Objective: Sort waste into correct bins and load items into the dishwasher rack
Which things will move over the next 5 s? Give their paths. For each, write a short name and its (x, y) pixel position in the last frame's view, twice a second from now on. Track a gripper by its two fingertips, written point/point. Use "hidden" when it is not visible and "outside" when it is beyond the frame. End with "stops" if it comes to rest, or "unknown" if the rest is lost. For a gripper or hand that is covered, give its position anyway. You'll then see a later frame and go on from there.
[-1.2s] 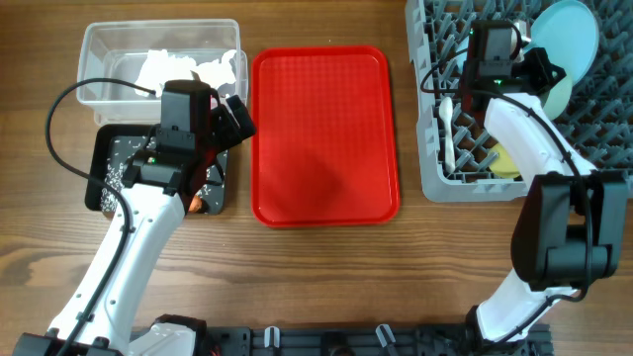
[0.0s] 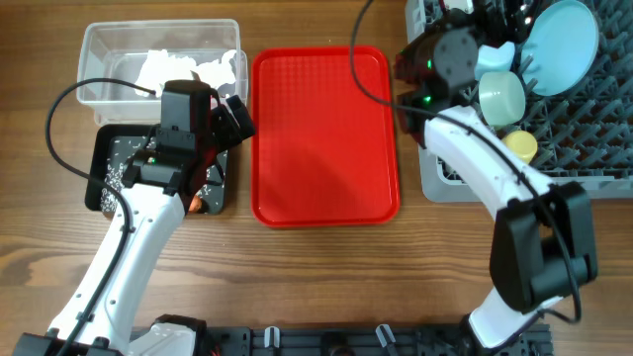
robot's left gripper: (199, 130)/(243, 109) (199, 130)/(244, 109) (199, 130)/(244, 109) (199, 130)/(244, 109) (199, 130)/(244, 109) (199, 130)/(244, 109) (199, 130)/(244, 109) (197, 142)/(242, 121) (155, 178)/(197, 163) (151, 195)/(195, 182) (152, 195)/(196, 182)
robot's right gripper: outside (369, 37)/(417, 17) (427, 86)/(504, 66) (531, 186)/(619, 176) (420, 156)/(478, 138) (423, 188)/(477, 171) stops

